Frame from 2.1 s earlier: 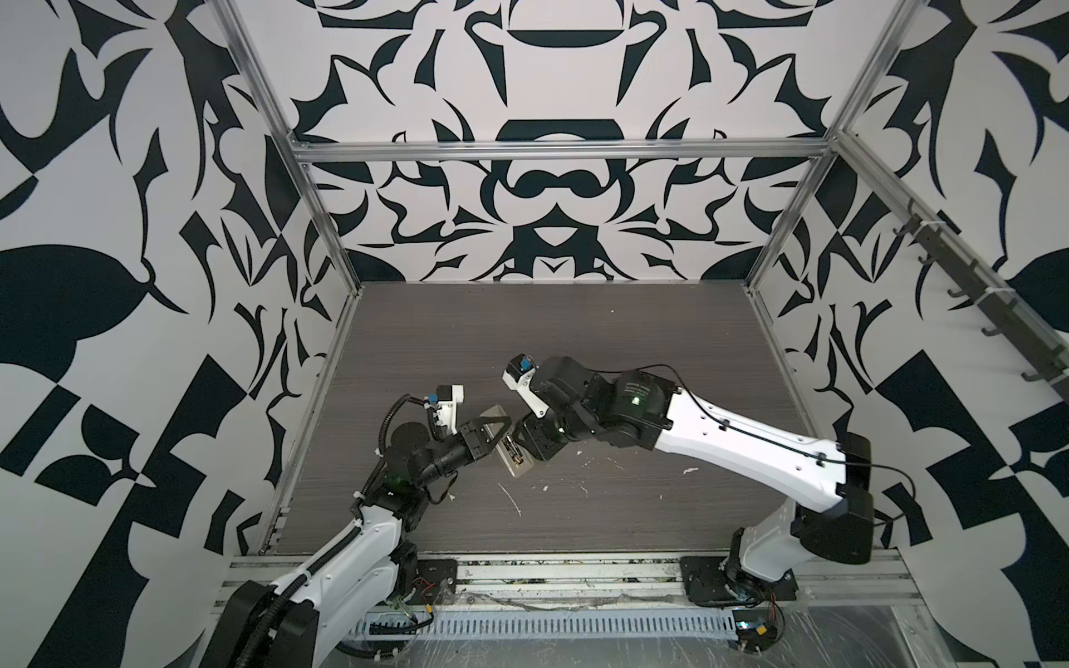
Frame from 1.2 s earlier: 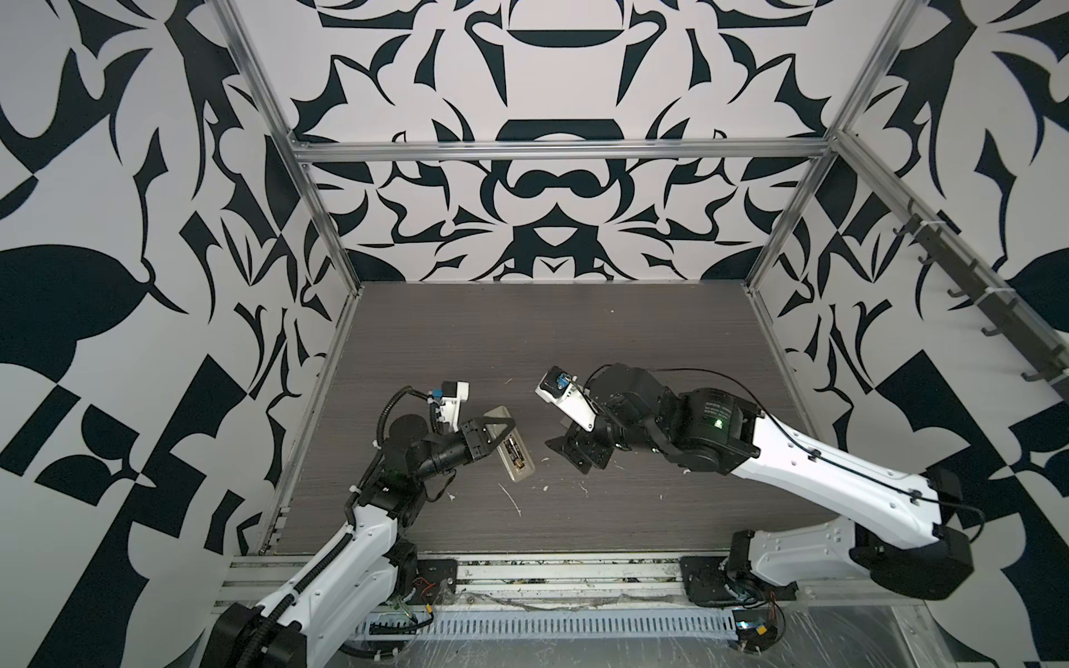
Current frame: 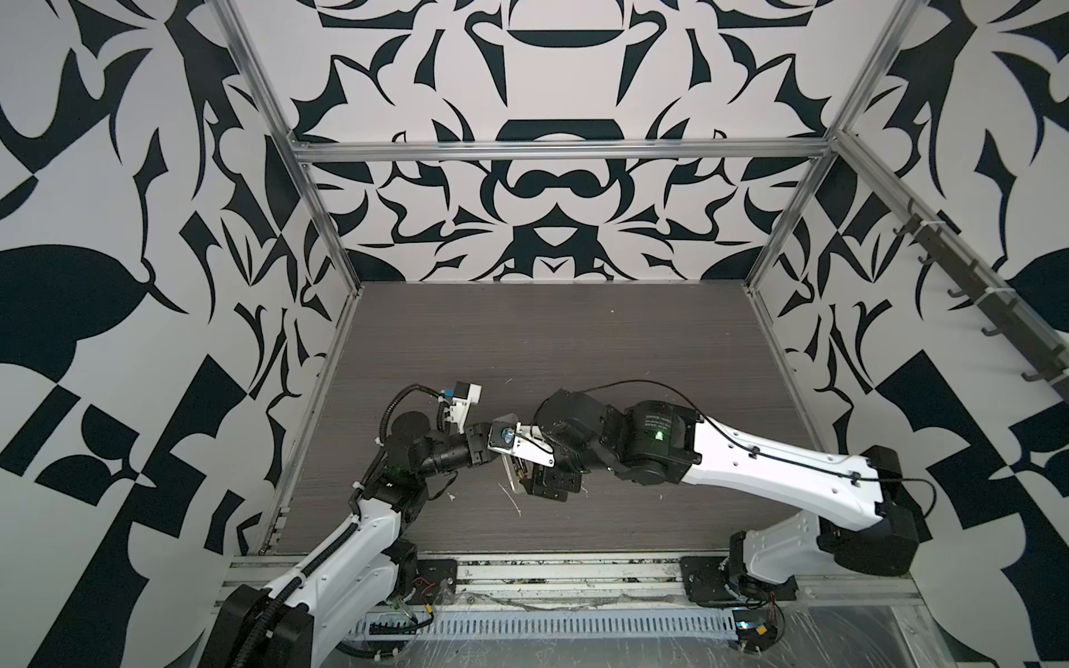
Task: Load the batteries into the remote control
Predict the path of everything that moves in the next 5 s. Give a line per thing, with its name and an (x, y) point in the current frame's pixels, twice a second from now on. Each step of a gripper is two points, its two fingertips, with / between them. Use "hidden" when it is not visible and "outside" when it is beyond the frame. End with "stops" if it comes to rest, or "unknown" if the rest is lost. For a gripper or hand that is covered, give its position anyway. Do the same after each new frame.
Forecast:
robot's right gripper: (522, 480)/(530, 429) (522, 485)/(524, 439) (522, 479)/(522, 453) (522, 477)/(521, 461) (520, 481)/(519, 466) (520, 477)/(519, 468) (518, 472)/(518, 465) stops

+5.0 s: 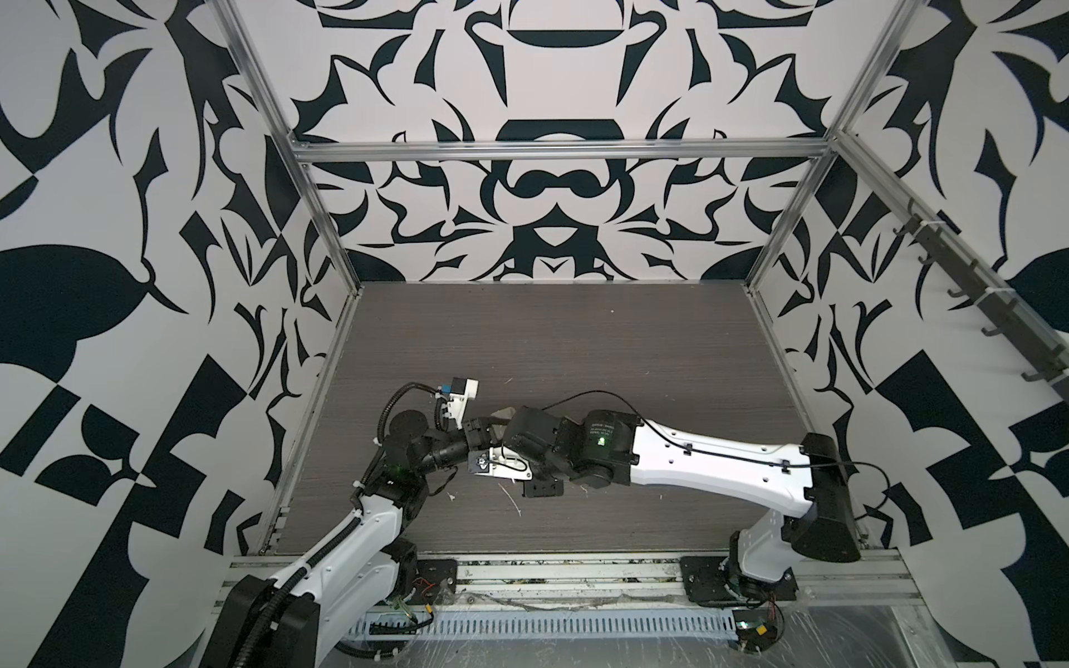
robot's right gripper: (518, 466)/(518, 458) (520, 468)/(520, 458) (517, 464)/(517, 463) (516, 460)/(516, 459) (540, 406)/(555, 382) (565, 421)/(590, 398) (566, 431)/(590, 411) (567, 437)/(586, 420) (572, 436)/(586, 424) stops

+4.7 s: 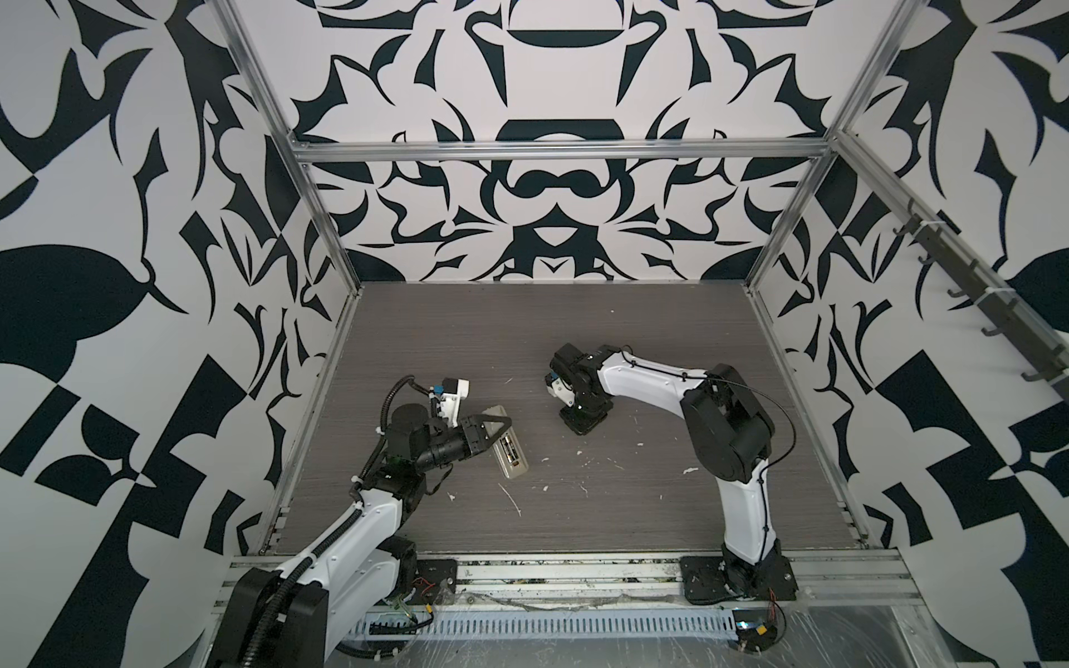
white remote control: (506, 443) (503, 434) (499, 426) stops
robot's left gripper: (507, 424)/(510, 422) (500, 410)/(504, 408) stops
robot's right gripper: (576, 433)/(584, 427) (569, 430)/(577, 423) (535, 430)/(543, 423) (510, 435)/(519, 427) (511, 437)/(519, 429) (508, 437)/(517, 430) stops

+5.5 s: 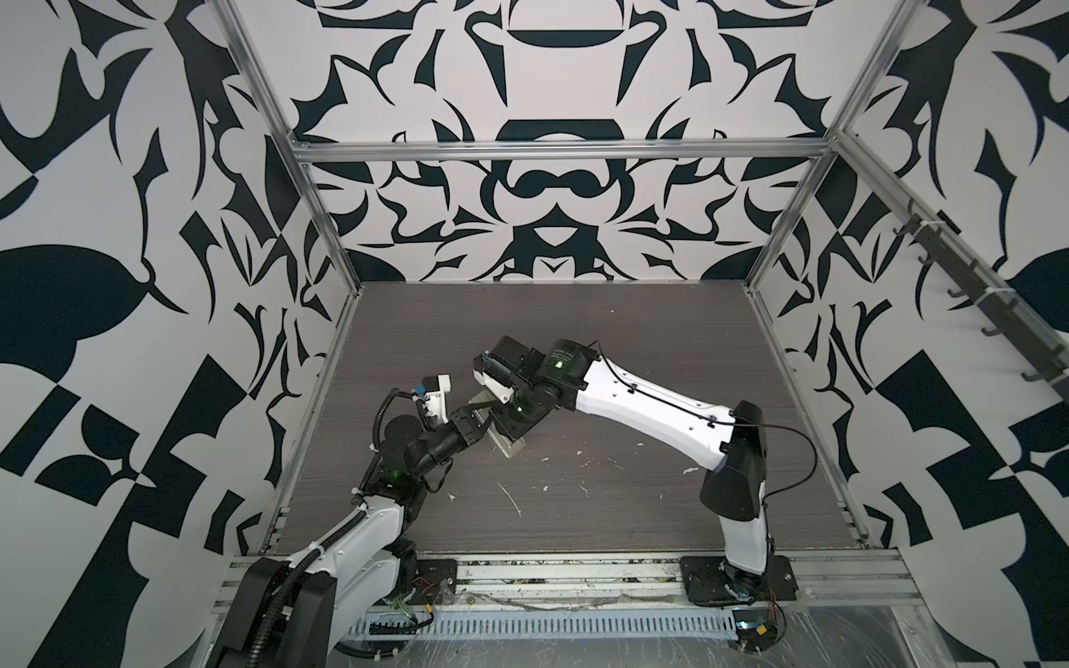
white remote control: (498, 424) (496, 425) (496, 426) (496, 428) (495, 427) (491, 422) (491, 421) (491, 421) (497, 417) (531, 385) (509, 387)
white battery cover: (508, 441) (506, 441) (506, 443) (506, 444) (506, 444) hidden hidden hidden hidden (540, 397) (518, 404)
robot's left gripper: (495, 407)/(499, 404) (495, 406)/(498, 404) (494, 409)/(498, 407) (493, 411)/(496, 408) (492, 410)/(495, 406) (490, 404)/(493, 401) (490, 403)/(493, 400) (490, 403)/(493, 400) (491, 403)/(494, 400) (494, 396)/(507, 394) (510, 383)/(512, 393)
robot's right gripper: (498, 431)/(514, 418) (508, 436)/(523, 423) (508, 438)/(524, 425) (507, 438)/(522, 426) (510, 436)/(525, 423) (490, 448)/(516, 424) (491, 442)/(512, 423) (490, 444)/(513, 423) (493, 442)/(510, 427) (525, 412)/(541, 402) (509, 415)/(512, 405)

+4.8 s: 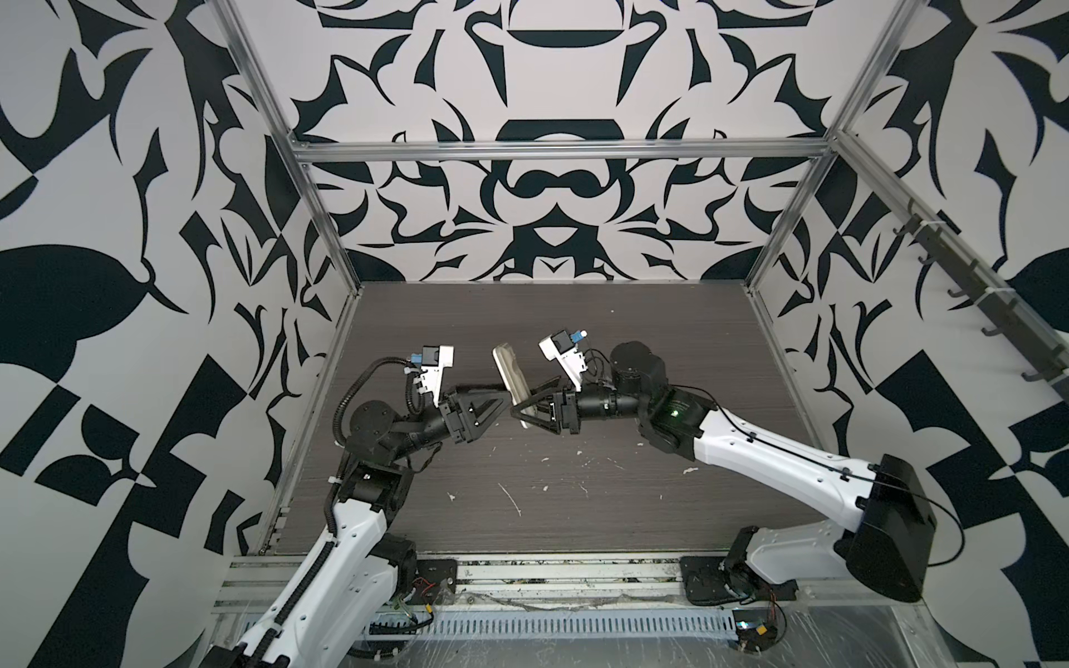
white remote control: (513, 384) (503, 392) (504, 392) (479, 369) (508, 409) (521, 428) (528, 449) (535, 455) stops
robot's left gripper: (505, 388)/(511, 397) (514, 378)/(513, 384) (513, 377)/(514, 381) (477, 364)/(496, 358) (498, 402)/(522, 401) (511, 422)/(534, 420) (517, 444)/(539, 442) (524, 452)/(546, 450) (512, 450)/(554, 445) (390, 387)/(436, 369) (367, 389)/(411, 379)
robot's right gripper: (513, 409)/(519, 399) (503, 420)/(504, 411) (502, 423)/(511, 405) (568, 401)/(602, 384) (612, 403)/(656, 389) (611, 406)/(654, 392) (609, 407)/(652, 393) (609, 408)/(651, 394) (613, 404)/(656, 391) (677, 361)/(728, 362) (692, 367)/(739, 370)

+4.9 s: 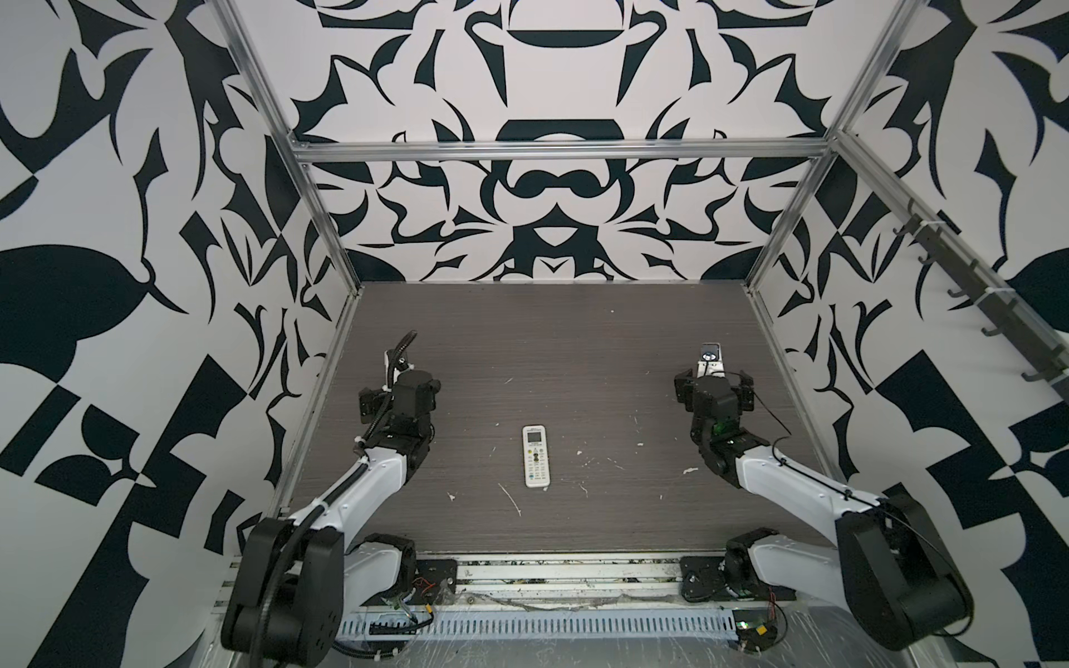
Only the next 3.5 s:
robot's right gripper: (692, 371)/(739, 373) (679, 370)/(723, 370) (684, 382)/(727, 385) (687, 374)/(731, 379) (683, 384)/(727, 388) (684, 388)/(727, 393) (683, 381)/(726, 385) (675, 384)/(717, 386)

